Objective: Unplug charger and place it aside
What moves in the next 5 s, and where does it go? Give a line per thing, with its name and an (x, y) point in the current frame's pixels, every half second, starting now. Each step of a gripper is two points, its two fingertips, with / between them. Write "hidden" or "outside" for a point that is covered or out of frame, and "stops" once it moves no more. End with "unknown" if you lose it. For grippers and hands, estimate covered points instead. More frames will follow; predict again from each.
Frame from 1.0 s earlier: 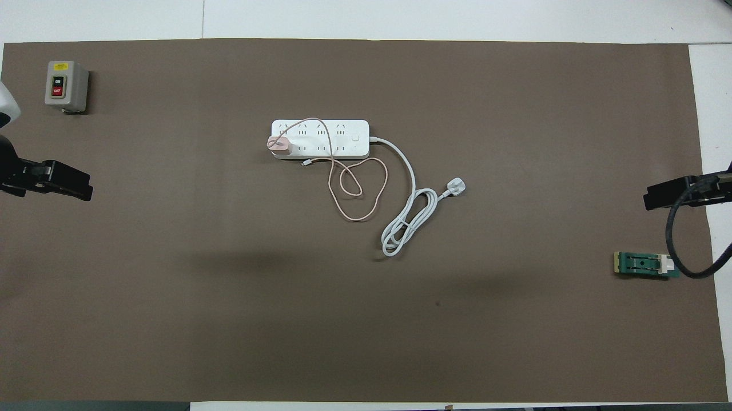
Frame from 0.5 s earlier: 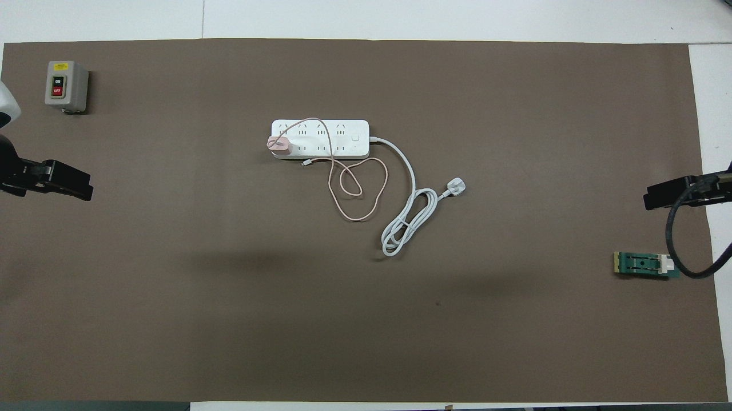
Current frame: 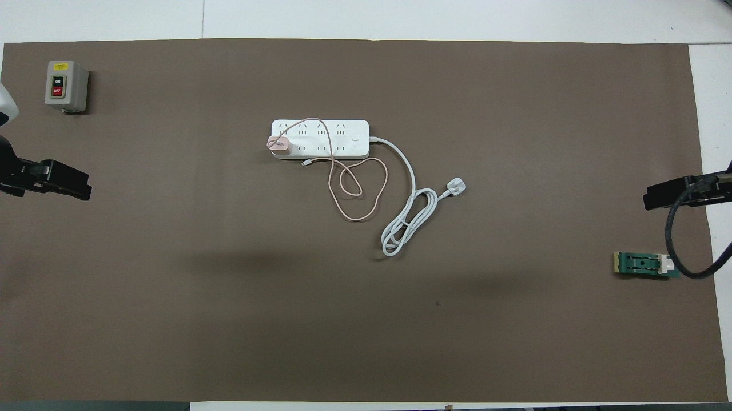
pink charger: (279, 145) (279, 145) (279, 145) (279, 145) (279, 145) (279, 145) (279, 145) (279, 145) (279, 145) (279, 145) (265, 139)
robot's left gripper: (81, 192)/(18, 190) (88, 181)/(27, 197) (116, 151)/(77, 195) (186, 128)/(169, 176) (225, 114)/(223, 157) (250, 112)/(253, 152) (268, 122)/(269, 161) (274, 124)/(276, 163) (275, 128)/(276, 158) (276, 138)/(277, 151) (276, 138)/(276, 151)
robot's right gripper: (710, 195)/(644, 201) (621, 204)/(561, 192) (504, 199)/(461, 172) (427, 188)/(400, 152) (381, 176)/(366, 138) (360, 159)/(350, 122) (353, 156)/(345, 119) stops

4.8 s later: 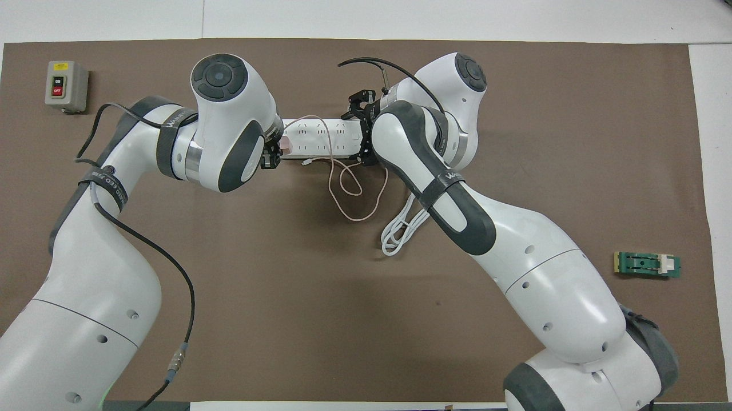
pink charger: (279, 144) (236, 130) (190, 123) (79, 146) (45, 168) (65, 181) (119, 219) (127, 225) stops
robot's left gripper: (276, 138)/(276, 151) (262, 129)/(262, 143) (166, 118)/(163, 135) (49, 142)/(40, 158) (8, 156)/outside (69, 168)/(48, 189) (83, 157)/(38, 186) (74, 193)/(14, 208) (71, 205)/(7, 207) (76, 203)/(15, 200) (103, 194)/(44, 192)
robot's right gripper: (353, 156)/(345, 120) (353, 156)/(345, 120) (353, 156)/(345, 119) (372, 133)/(363, 91) (427, 131)/(405, 87) (569, 127)/(520, 99) (678, 115)/(616, 111) (716, 138)/(649, 142) outside/(672, 186) (725, 183)/(660, 188) (718, 185)/(652, 191)

